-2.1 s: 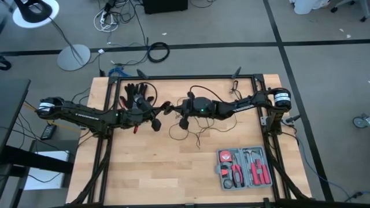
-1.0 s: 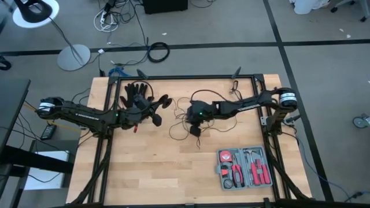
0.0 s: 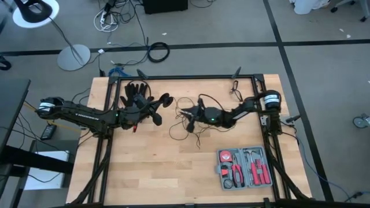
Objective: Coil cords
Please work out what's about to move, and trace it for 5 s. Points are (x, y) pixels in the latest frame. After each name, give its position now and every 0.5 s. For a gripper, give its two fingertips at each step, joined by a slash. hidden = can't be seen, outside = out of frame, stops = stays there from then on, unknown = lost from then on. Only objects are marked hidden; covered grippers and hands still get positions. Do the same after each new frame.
robot's right gripper: (179, 111)/(180, 109) (174, 110)/(175, 106) (175, 112)/(175, 111) (165, 115)/(165, 115) (173, 124)/(173, 124) (177, 128)/(177, 128) (182, 109)/(182, 109) (171, 104)/(172, 100) (171, 104)/(171, 104) (166, 108)/(166, 108) (165, 118)/(165, 118)

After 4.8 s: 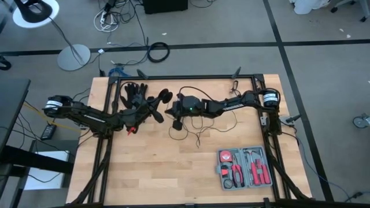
black spool: (165, 96) (167, 100) (168, 104) (168, 107) (170, 109) (171, 111) (170, 108) (166, 106) stops
robot's left gripper: (161, 97)/(161, 97) (162, 100)/(162, 100) (165, 105)/(165, 105) (164, 108)/(164, 108) (164, 109)/(164, 109) (167, 111)/(167, 111) (166, 107)/(166, 107) (162, 105)/(162, 105) stops
robot's right gripper: (165, 114)/(165, 114) (163, 119)/(163, 119) (163, 117)/(163, 117) (163, 116)/(163, 116) (172, 109)/(172, 109) (178, 108)/(178, 107) (186, 113)/(186, 112) (192, 114)/(192, 114) (182, 112)/(182, 111) stops

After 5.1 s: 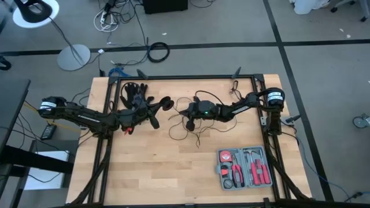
robot's right gripper: (179, 113)/(179, 113) (163, 119)/(163, 119) (171, 103)/(171, 103) (182, 110)/(182, 110) (193, 111)/(193, 111) (183, 109)/(184, 108) (173, 109)/(174, 107) (173, 110)/(173, 110) (174, 106)/(175, 106) (174, 110)/(175, 109) (174, 112)/(175, 110)

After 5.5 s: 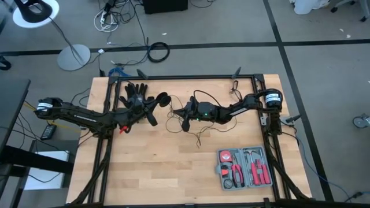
thin black cord: (193, 119) (195, 118) (197, 118) (199, 117) (199, 117) (199, 117) (199, 117) (199, 118) stops
robot's right gripper: (174, 112)/(174, 112) (173, 113)/(173, 113) (183, 122)/(183, 122) (214, 111)/(214, 111) (211, 112)/(212, 111) (194, 109)/(196, 104) (174, 107)/(176, 102) (177, 110)/(177, 110) (195, 124)/(195, 124) (202, 124)/(203, 123) (196, 113)/(197, 112)

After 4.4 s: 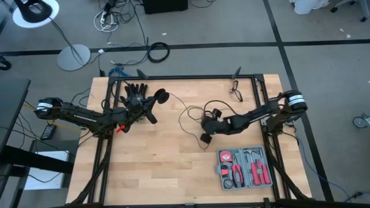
black spool: (161, 96) (162, 96) (162, 97) (162, 97) (166, 100) (176, 106) (179, 105) (182, 104) stops
robot's left gripper: (157, 96)/(157, 96) (157, 97)/(157, 97) (157, 97)/(157, 97) (157, 97)/(157, 97) (158, 99)/(158, 99) (171, 105)/(171, 105) (176, 103)/(176, 103) stops
robot's right gripper: (201, 124)/(201, 123) (200, 118)/(200, 117) (183, 109)/(184, 108) (176, 108)/(176, 107) (178, 115)/(181, 110) (192, 118)/(194, 113) (194, 124)/(195, 119) (190, 120)/(191, 117) (189, 117)/(189, 117) (178, 120)/(178, 120) (175, 121)/(175, 121)

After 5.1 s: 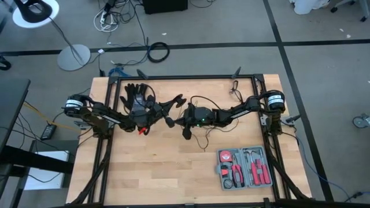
black spool: (180, 101) (179, 104) (179, 106) (179, 107) (180, 108) (181, 108) (180, 107) (181, 108) (182, 109) (178, 108) (171, 104)
robot's left gripper: (174, 100)/(174, 100) (175, 103)/(175, 103) (175, 106)/(175, 106) (175, 106)/(175, 106) (176, 108)/(176, 108) (176, 107)/(176, 107) (175, 106)/(175, 106) (176, 107)/(176, 107) (176, 109)/(176, 109) (177, 107)/(177, 107) (161, 99)/(161, 99)
robot's right gripper: (174, 122)/(174, 122) (172, 122)/(172, 122) (173, 123)/(173, 123) (176, 117)/(176, 117) (174, 115)/(174, 115) (176, 109)/(176, 109) (181, 113)/(181, 113) (185, 114)/(185, 114) (186, 108)/(186, 108) (194, 110)/(194, 110) (206, 117)/(206, 116)

